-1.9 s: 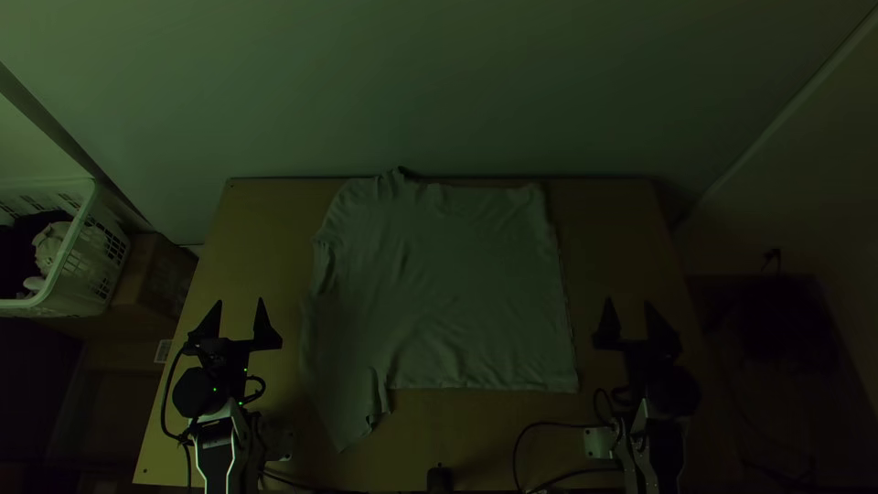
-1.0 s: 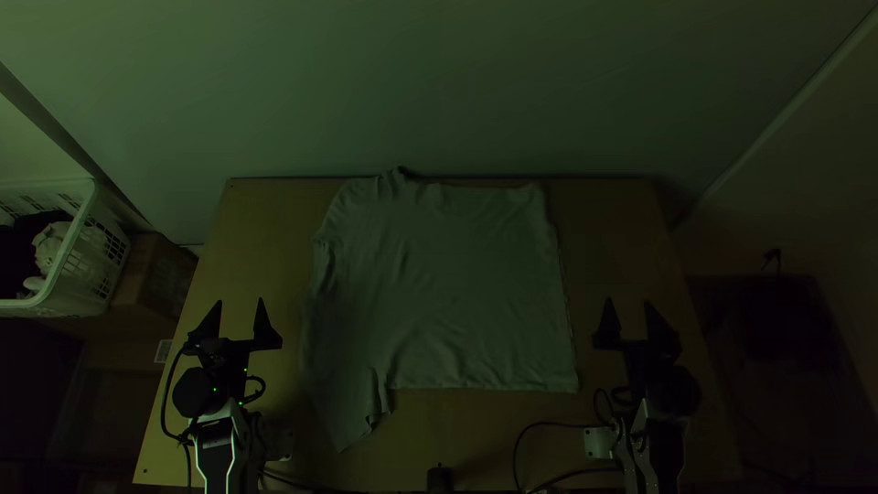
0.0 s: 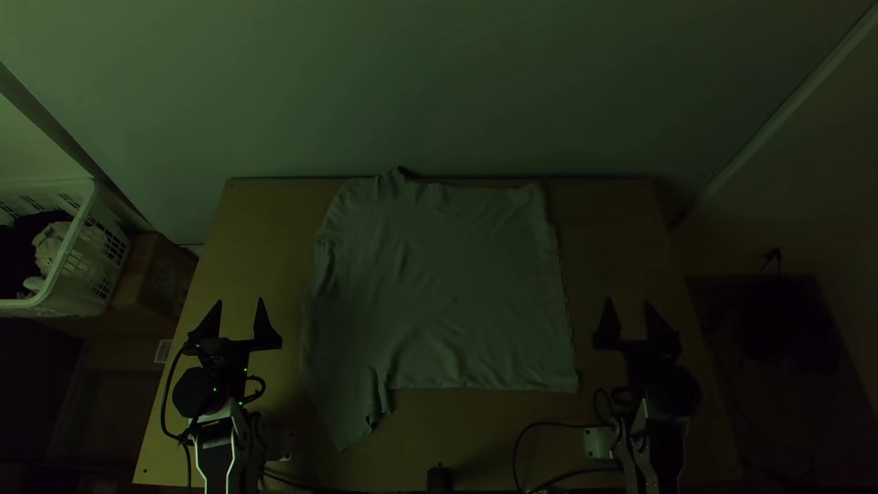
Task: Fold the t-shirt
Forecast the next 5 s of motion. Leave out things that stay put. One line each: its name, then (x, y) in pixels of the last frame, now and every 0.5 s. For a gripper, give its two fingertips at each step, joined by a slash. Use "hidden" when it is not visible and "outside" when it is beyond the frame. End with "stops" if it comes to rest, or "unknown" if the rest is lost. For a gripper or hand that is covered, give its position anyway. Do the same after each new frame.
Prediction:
robot's left gripper: (222, 301)/(266, 299) (222, 301)/(266, 299) (219, 302)/(264, 298) (218, 301)/(263, 297) (210, 290)/(258, 288) (190, 252)/(242, 251) (210, 206)/(259, 207) (236, 171)/(280, 172) (279, 164)/(318, 166) (295, 165)/(330, 163) (310, 174)/(341, 173)
robot's right gripper: (605, 296)/(645, 300) (603, 296)/(642, 300) (604, 296)/(644, 300) (613, 291)/(655, 294) (627, 281)/(672, 284) (633, 252)/(680, 255) (639, 203)/(687, 208) (629, 156)/(674, 161) (596, 153)/(636, 159) (570, 151)/(606, 156) (556, 164)/(590, 169)

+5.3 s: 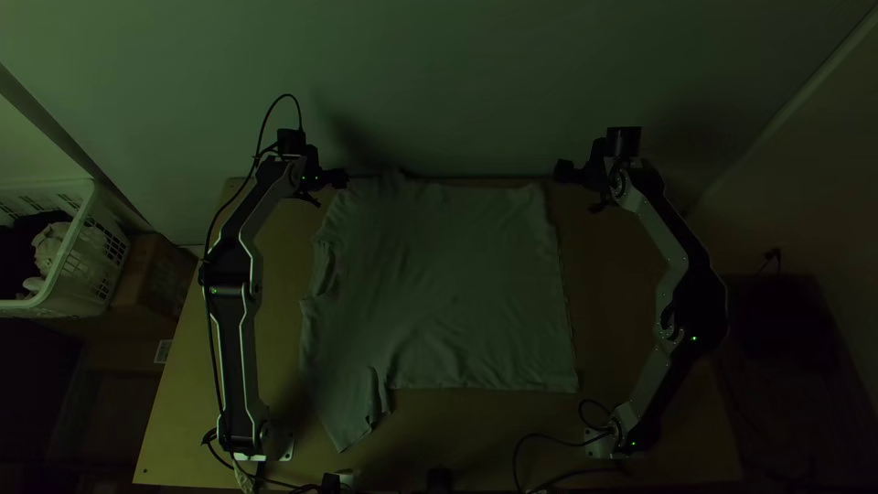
light grey t-shirt: (429, 294) (429, 294) (429, 293) (429, 293) (429, 292) (429, 292) (428, 291) (429, 295) (429, 302) (429, 313) (428, 317)
robot's left gripper: (317, 181)/(347, 179) (327, 189)/(356, 189) (327, 188)/(357, 189) (312, 186)/(342, 185) (309, 189)/(339, 188) (307, 191)/(337, 190) (303, 184)/(334, 183) (302, 198)/(333, 197) (296, 210)/(328, 209) (292, 233)/(325, 232) (294, 272)/(327, 271)
robot's right gripper: (554, 168)/(587, 173) (551, 174)/(583, 179) (543, 176)/(574, 183) (530, 179)/(559, 186) (523, 184)/(551, 191) (515, 181)/(543, 188) (518, 175)/(547, 181) (529, 183)/(561, 188) (533, 196)/(567, 199) (537, 222)/(572, 223) (540, 252)/(576, 253)

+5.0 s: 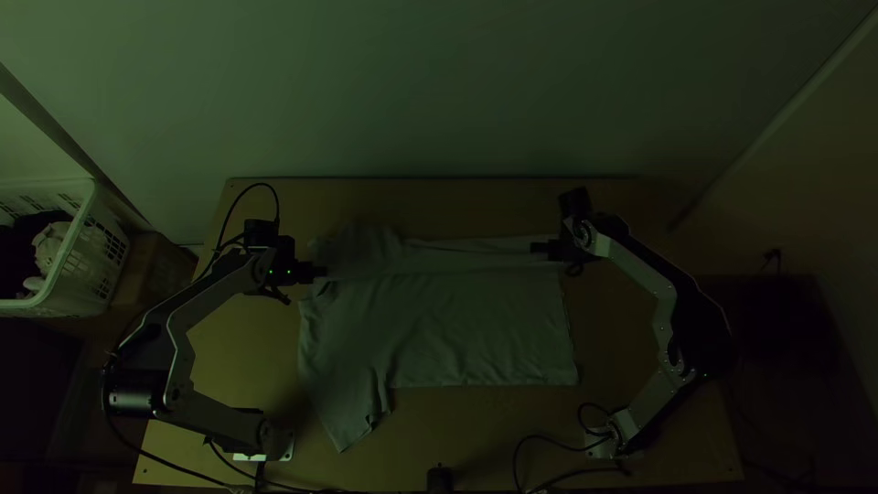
robot's left gripper: (294, 272)/(327, 271) (277, 265)/(313, 265) (264, 306)/(303, 308) (276, 361)/(314, 367) (278, 391)/(318, 393) (286, 391)/(326, 393) (293, 384)/(332, 389) (290, 369)/(329, 372) (286, 365)/(325, 367) (278, 354)/(317, 354) (278, 350)/(317, 350)
robot's right gripper: (540, 252)/(576, 253) (555, 249)/(593, 252) (581, 272)/(623, 277) (571, 322)/(614, 321) (572, 342)/(614, 342) (569, 353)/(611, 353) (565, 376)/(606, 376) (557, 379)/(597, 378) (552, 377)/(591, 375) (557, 358)/(596, 360) (559, 364)/(598, 364)

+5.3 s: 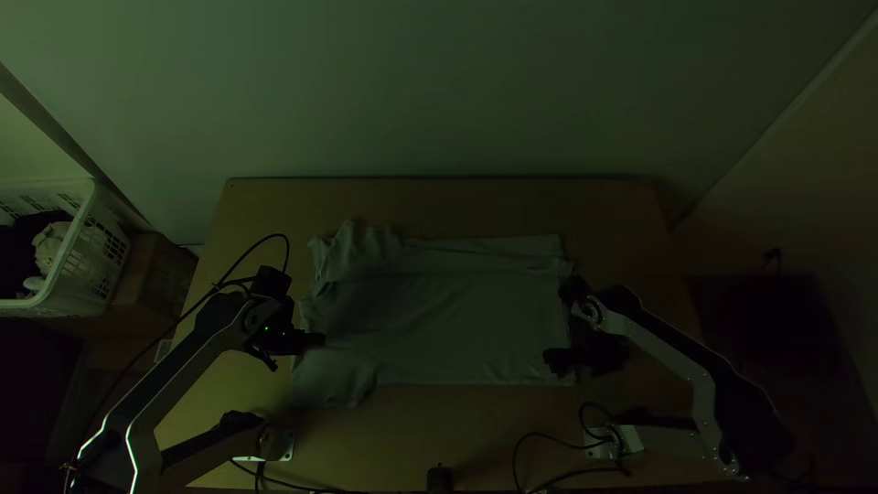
light grey t-shirt: (427, 312) (427, 312) (428, 299) (427, 284) (427, 274) (429, 269) stops
robot's left gripper: (278, 350)/(317, 350) (298, 350)/(298, 350) (294, 328)/(294, 328) (293, 304)/(293, 304) (299, 273)/(299, 273) (305, 250)/(305, 250) (294, 234)/(323, 223) (279, 263)/(298, 249) (285, 279)/(300, 267) (301, 282)/(314, 272) (331, 276)/(348, 269)
robot's right gripper: (554, 376)/(593, 373) (546, 379)/(583, 375) (550, 359)/(589, 357) (548, 318)/(586, 318) (539, 280)/(576, 280) (537, 252)/(572, 254) (551, 234)/(586, 239) (563, 210)/(600, 218) (555, 212)/(593, 219) (551, 224)/(589, 229) (551, 224)/(589, 229)

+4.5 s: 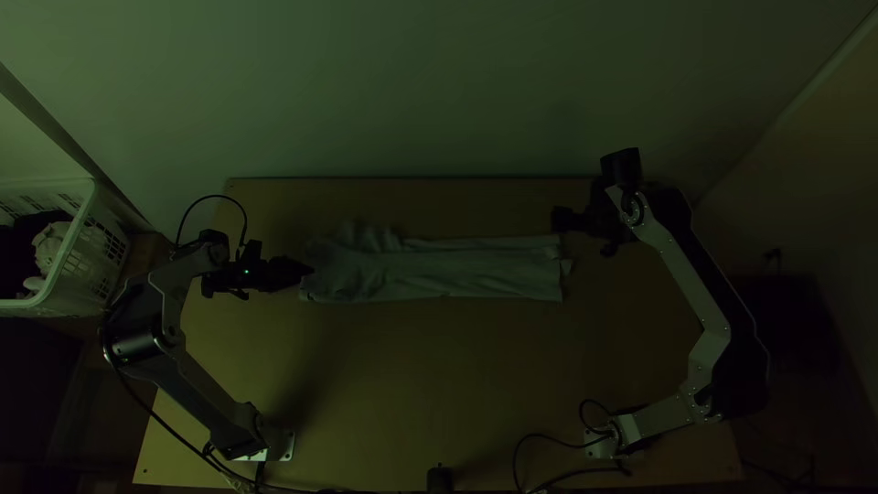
light grey t-shirt: (429, 268) (431, 268) (432, 268) (386, 269) (338, 272) (358, 267) (379, 266) (401, 266) (406, 268) stops
robot's left gripper: (301, 282)/(314, 272) (331, 276)/(348, 269) (334, 272)/(357, 266) (279, 281)/(304, 268) (226, 284)/(254, 268) (268, 256)/(303, 252) (323, 236)/(359, 239) (381, 237)/(415, 247) (448, 269)/(480, 283) (421, 234)/(455, 240) (330, 189)/(368, 194)
robot's right gripper: (551, 224)/(589, 229) (551, 224)/(589, 229) (555, 230)/(594, 235) (561, 226)/(601, 230) (579, 230)/(619, 236) (585, 238)/(625, 244) (594, 245)/(634, 252) (600, 251)/(639, 259) (590, 263)/(629, 270) (589, 257)/(628, 263) (612, 220)/(656, 225)

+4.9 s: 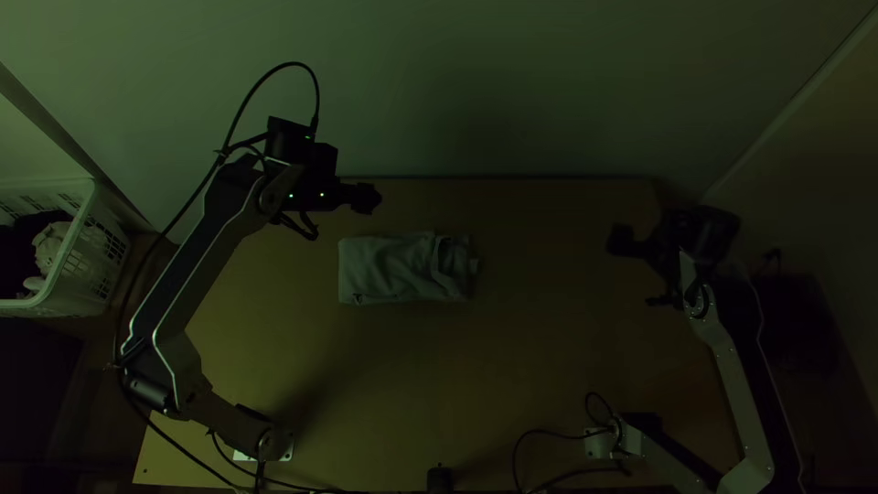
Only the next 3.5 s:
robot's left gripper: (348, 194)/(385, 199) (237, 194)/(283, 196) (189, 238)/(239, 234) (192, 280)/(240, 275) (217, 295)/(260, 290) (217, 305)/(259, 297) (210, 307)/(252, 297) unknown
robot's right gripper: (609, 222)/(653, 226) (628, 225)/(677, 228) (651, 277)/(708, 276) (641, 305)/(694, 305) (610, 302)/(653, 304) (594, 302)/(634, 304) (599, 301)/(638, 304) unknown

